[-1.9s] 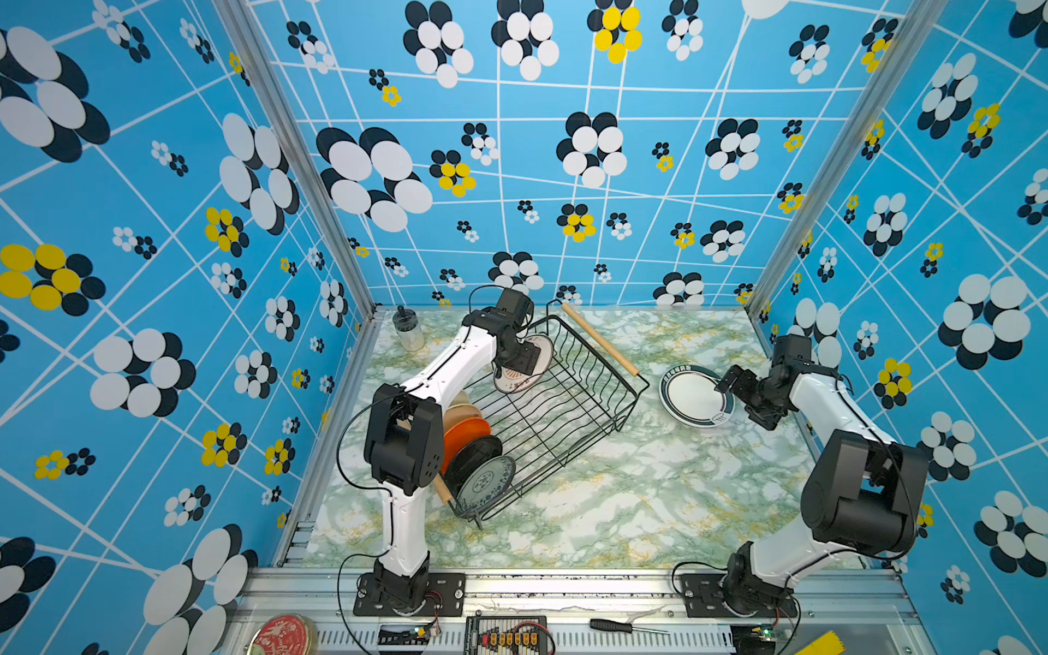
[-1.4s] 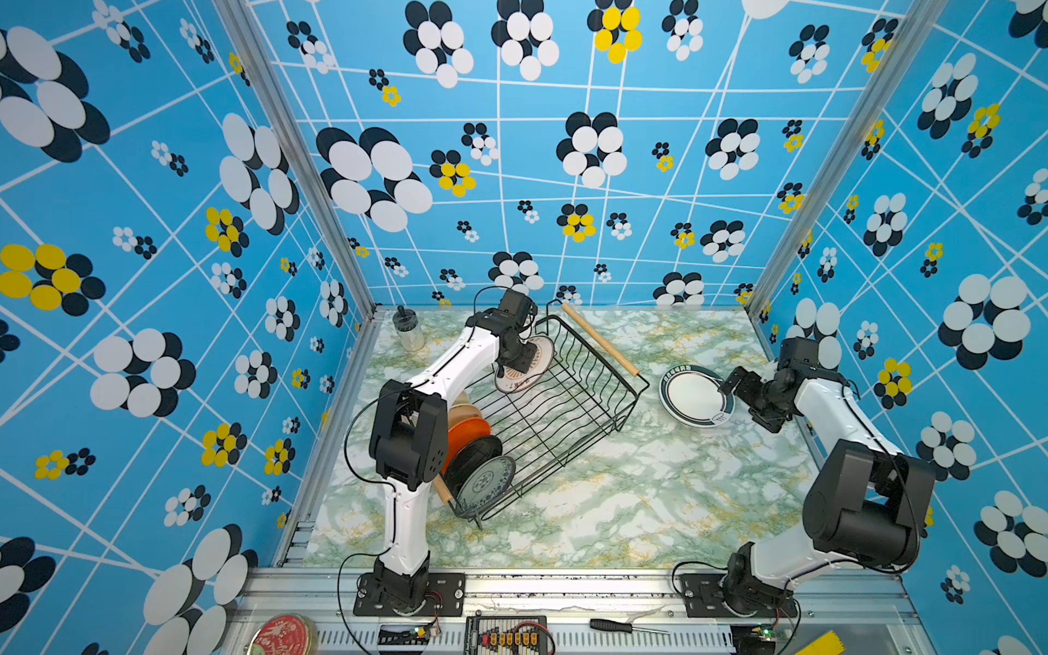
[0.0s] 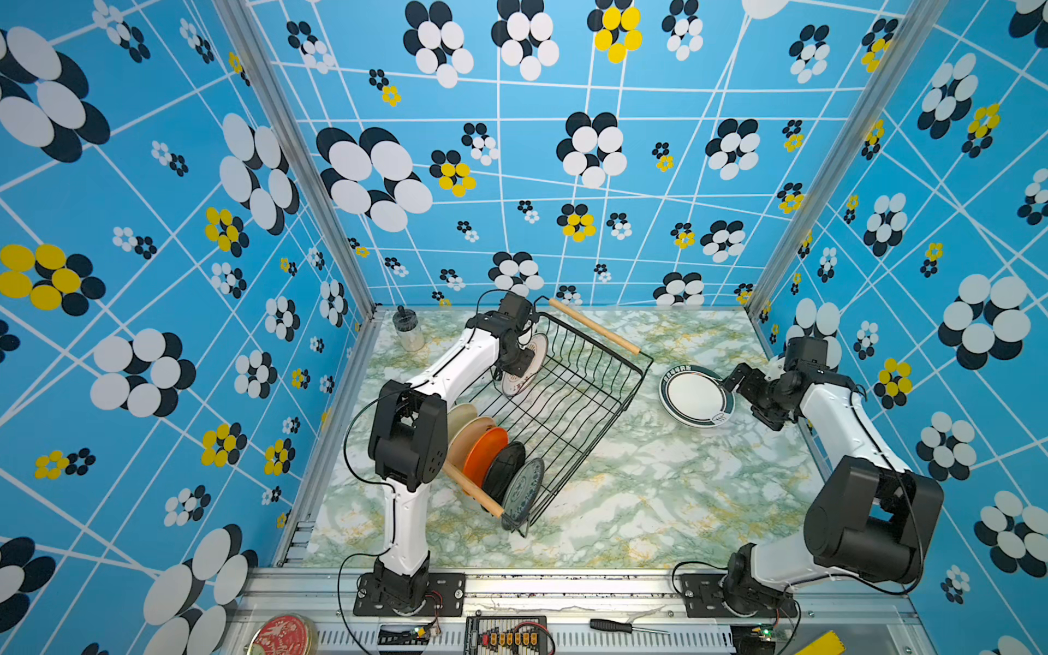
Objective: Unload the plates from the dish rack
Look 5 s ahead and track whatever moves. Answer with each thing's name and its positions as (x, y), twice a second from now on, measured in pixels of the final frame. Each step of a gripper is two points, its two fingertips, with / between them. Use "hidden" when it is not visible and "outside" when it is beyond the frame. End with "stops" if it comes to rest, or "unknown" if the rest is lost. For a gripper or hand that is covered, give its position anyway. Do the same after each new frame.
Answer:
white plate with orange sunburst: (524, 364) (526, 345) (528, 327) (554, 329) (596, 346) (627, 358) (637, 357) (640, 345) (682, 337) (719, 361) (727, 386)
robot's left gripper: (514, 362)/(518, 365) (511, 358)/(516, 360) (514, 338)/(519, 339) (548, 348)/(552, 346) (593, 363)/(596, 360) (619, 371)/(623, 368) (629, 369)/(631, 366) (621, 377)/(639, 365) (533, 356)/(557, 343) (496, 364)/(532, 348) (499, 360)/(538, 347)
robot's right gripper: (724, 383)/(755, 410) (724, 382)/(755, 408) (726, 373)/(756, 401) (706, 354)/(718, 382) (665, 364)/(669, 385) (654, 360)/(655, 372) (656, 361)/(656, 361) (652, 357)/(652, 358) (707, 329)/(707, 330) (746, 366)/(748, 367) (747, 395)/(749, 396)

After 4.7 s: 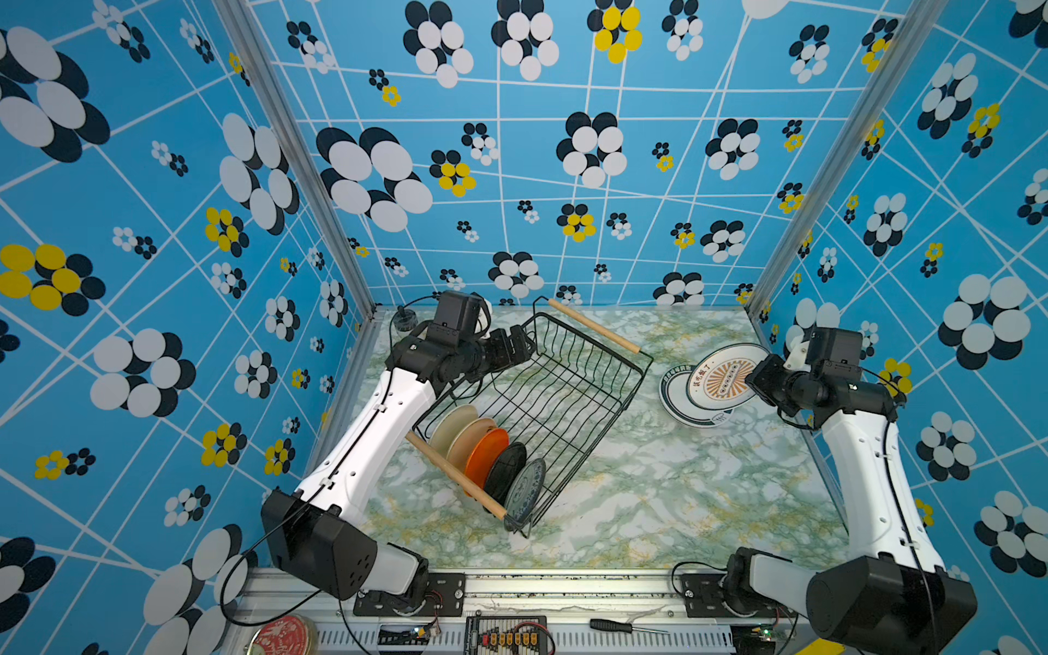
white plate with orange sunburst: (729, 377) (725, 393) (722, 395) (717, 391) (712, 395) (706, 398) (702, 399) stops
robot's left gripper: (498, 362)/(534, 346) (504, 362)/(542, 349) (509, 360)/(549, 350) (502, 362)/(544, 355) (497, 362)/(539, 355) (494, 364)/(535, 355) (499, 363)/(538, 353) (501, 367)/(540, 357) (500, 371)/(539, 361) (495, 374)/(534, 365) (477, 393)/(521, 389)
robot's right gripper: (751, 377)/(752, 378) (747, 393)/(748, 394) (743, 393)/(745, 394) (737, 389)/(738, 390) (733, 395)/(736, 399) (728, 403)/(736, 411) (724, 403)/(735, 415) (721, 400)/(738, 416) (719, 394)/(739, 411) (714, 392)/(735, 409) (712, 390)/(745, 412)

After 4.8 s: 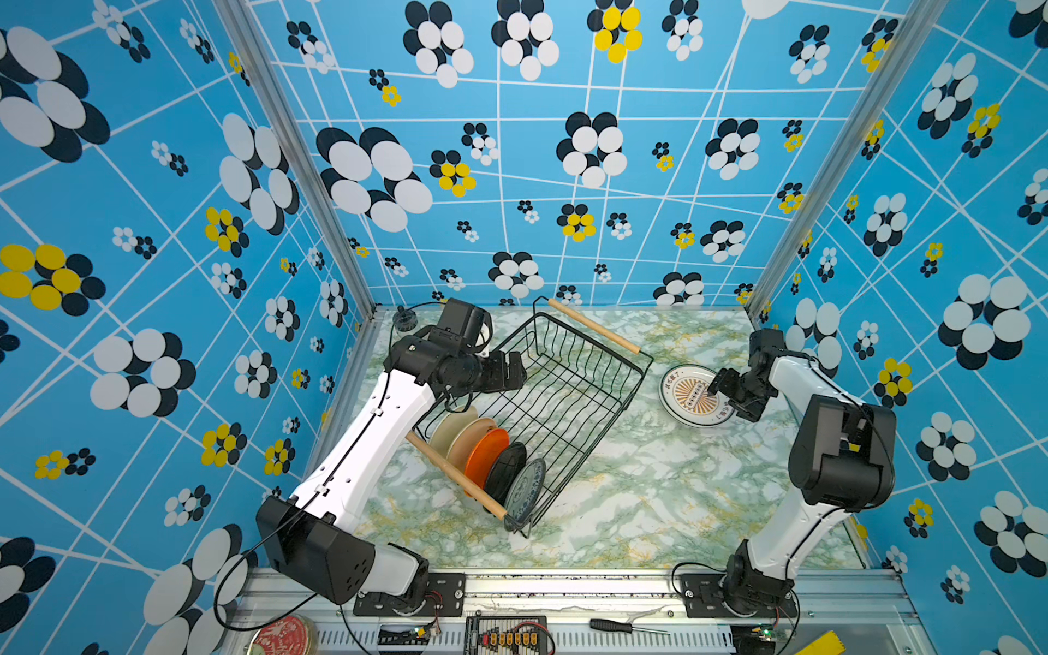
blue-green patterned plate: (524, 493) (524, 493) (524, 493) (524, 493) (524, 493) (524, 493) (525, 493) (529, 493) (532, 472) (557, 418) (624, 397)
robot's left gripper: (483, 383)/(525, 376) (484, 409)/(530, 412) (494, 454)/(541, 469) (505, 470)/(543, 484) (509, 476)/(534, 484) (516, 481)/(527, 485) (515, 480)/(522, 483) (516, 482)/(519, 483) (518, 461)/(522, 462) (540, 414)/(543, 414) (620, 394)/(624, 393)
robot's right gripper: (713, 392)/(739, 411) (715, 385)/(750, 408) (720, 396)/(757, 421) (719, 411)/(756, 437) (716, 416)/(753, 443) (716, 419)/(753, 446) (717, 419)/(754, 445) (719, 417)/(755, 443) (718, 415)/(754, 441) (706, 401)/(734, 427) (693, 398)/(700, 424)

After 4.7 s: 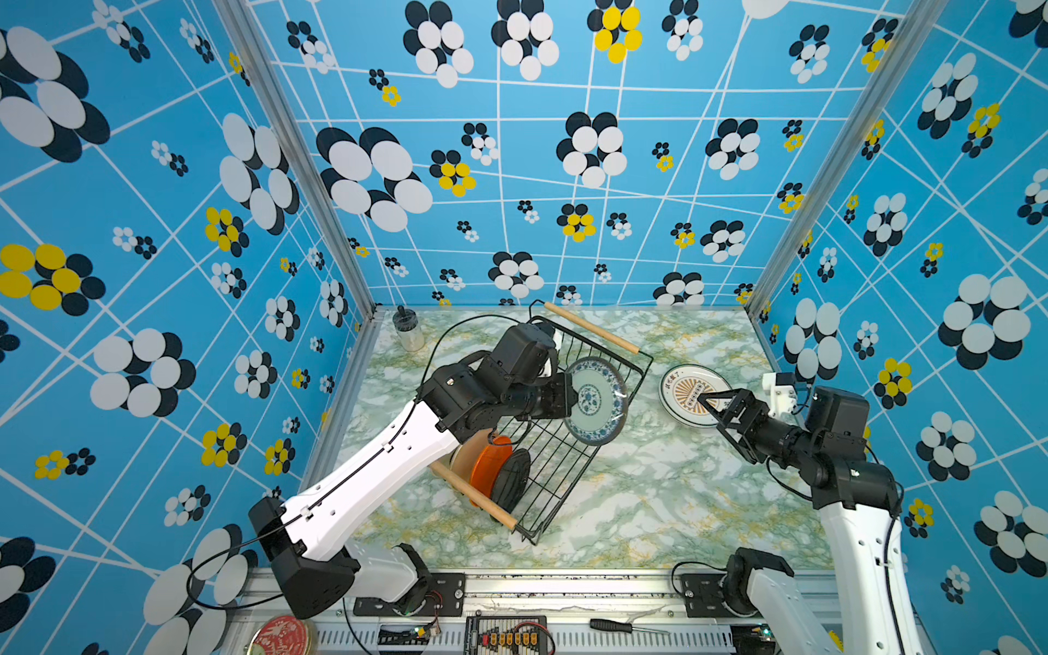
blue-green patterned plate: (593, 401) (645, 395) (682, 389) (687, 383) (693, 384) (704, 408) (701, 450) (693, 460) (689, 457) (685, 457) (681, 458)
robot's left gripper: (574, 399)/(577, 398) (638, 397)/(641, 396) (667, 392)/(670, 391) (665, 396)/(678, 390) (614, 401)/(637, 396) (528, 403)/(555, 402) (494, 429)/(523, 431) (491, 443)/(518, 446) (496, 453)/(522, 456) stops
robot's right gripper: (700, 398)/(718, 423) (695, 393)/(697, 415) (692, 391)/(692, 399) (690, 389)/(690, 391) (697, 379)/(698, 381) (716, 408)/(718, 410) (709, 450)/(712, 452) (701, 463)/(704, 465) (699, 459)/(701, 461) (694, 453)/(697, 457) (690, 461)/(702, 474)

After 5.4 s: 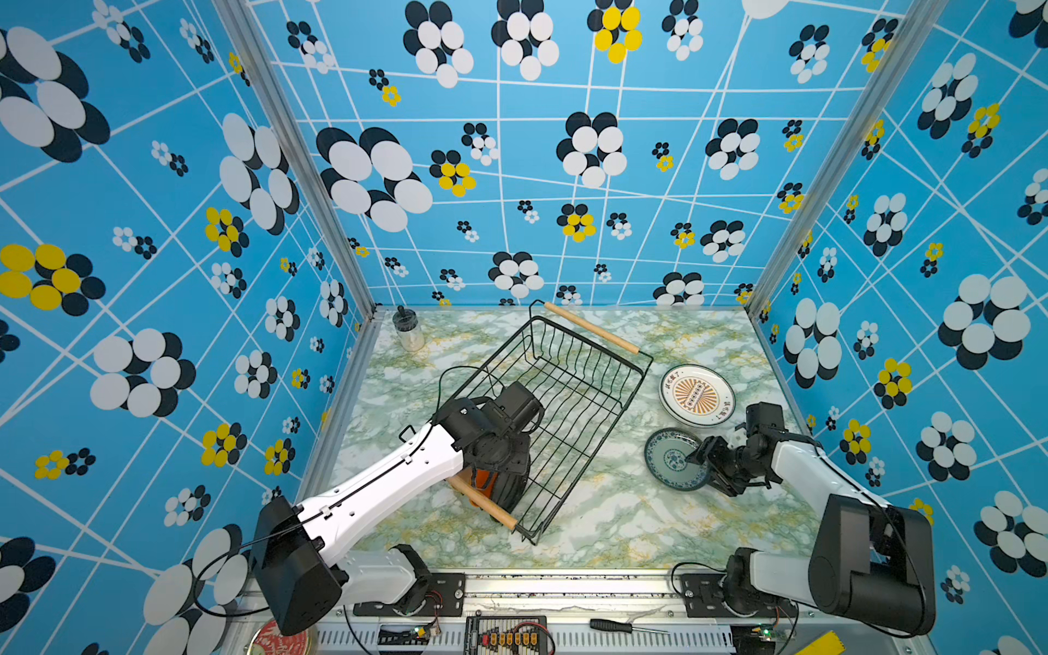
black plate: (509, 481) (509, 481) (509, 481) (513, 484) (528, 469) (558, 422) (600, 375) (628, 364) (639, 361) (647, 356) (656, 354)
robot's left gripper: (499, 457)/(522, 460) (498, 463)/(520, 466) (499, 470)/(512, 472) (501, 470)/(508, 472) (507, 464)/(511, 465) (533, 422)/(537, 423) (579, 368)/(583, 367) (607, 369)/(610, 367) (617, 369)/(620, 366) (621, 368)/(630, 361) (602, 379)/(626, 367)
robot's right gripper: (688, 458)/(707, 478) (685, 453)/(710, 480) (688, 450)/(717, 479) (698, 432)/(728, 462) (704, 424)/(735, 454) (695, 407)/(719, 434) (687, 381)/(695, 408) (661, 361)/(664, 383) (655, 357)/(655, 364) (654, 359)/(654, 360) (674, 348)/(674, 350)

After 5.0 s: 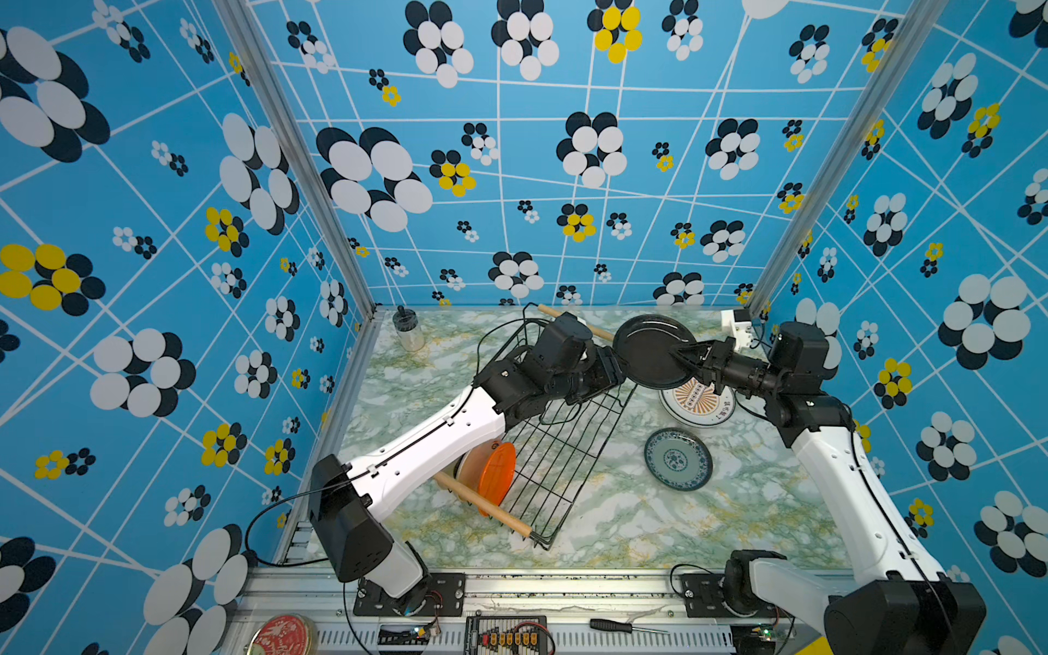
black plate: (655, 350) (675, 399) (688, 438) (691, 463) (688, 460) (686, 457) stops
robot's left gripper: (606, 380)/(630, 367) (504, 406)/(541, 399) (472, 427)/(522, 429) (479, 419)/(528, 421) (485, 419)/(534, 420) (483, 423)/(531, 424) (482, 427)/(529, 428) (482, 428)/(530, 429) (483, 429)/(531, 430) (485, 434)/(533, 438) (486, 447)/(529, 454)
robot's right gripper: (671, 348)/(671, 350) (705, 386)/(707, 388) (708, 436)/(710, 438) (711, 459)/(713, 461) (707, 454)/(709, 456) (705, 452)/(707, 453) (701, 449)/(708, 454) (695, 446)/(711, 460) (698, 450)/(718, 465) (696, 448)/(723, 466) (693, 444)/(729, 469)

